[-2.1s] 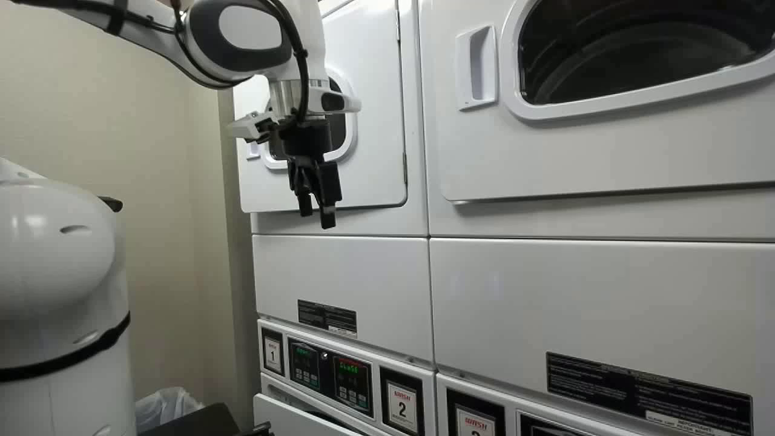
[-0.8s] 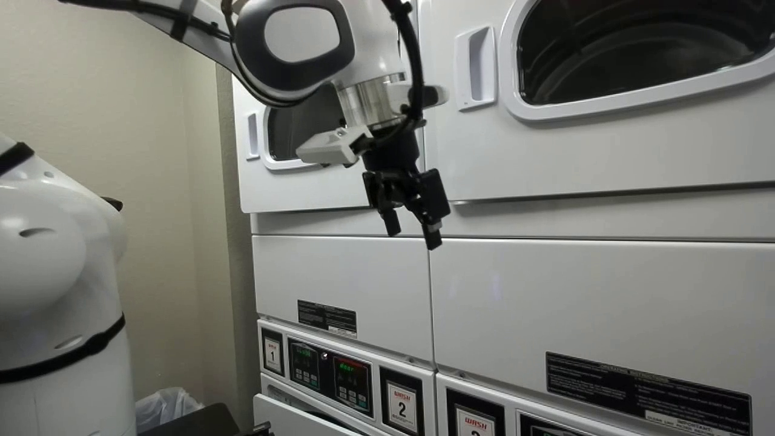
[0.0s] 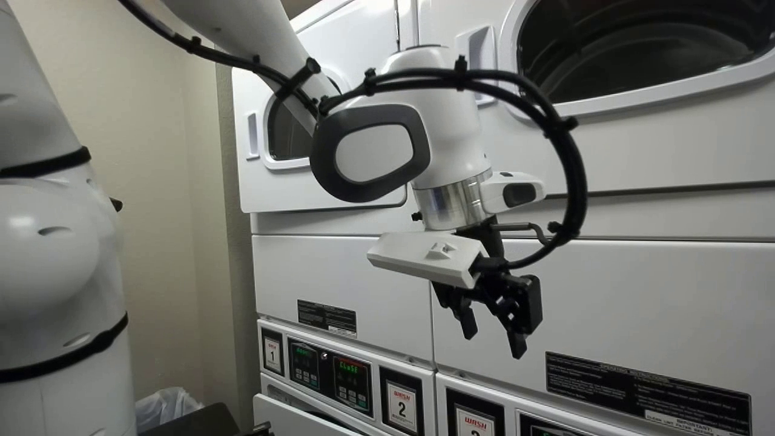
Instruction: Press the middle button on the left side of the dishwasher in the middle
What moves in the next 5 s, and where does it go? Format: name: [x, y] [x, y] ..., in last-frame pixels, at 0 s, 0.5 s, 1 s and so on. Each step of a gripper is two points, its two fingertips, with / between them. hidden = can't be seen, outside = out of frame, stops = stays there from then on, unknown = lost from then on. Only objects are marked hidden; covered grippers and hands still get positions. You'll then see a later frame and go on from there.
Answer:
gripper: [520, 350]/[473, 334] [522, 386]/[508, 380] [527, 400]/[527, 399] [527, 402]/[526, 402] [526, 410]/[525, 409] [562, 430]/[562, 430] outside outside outside outside outside

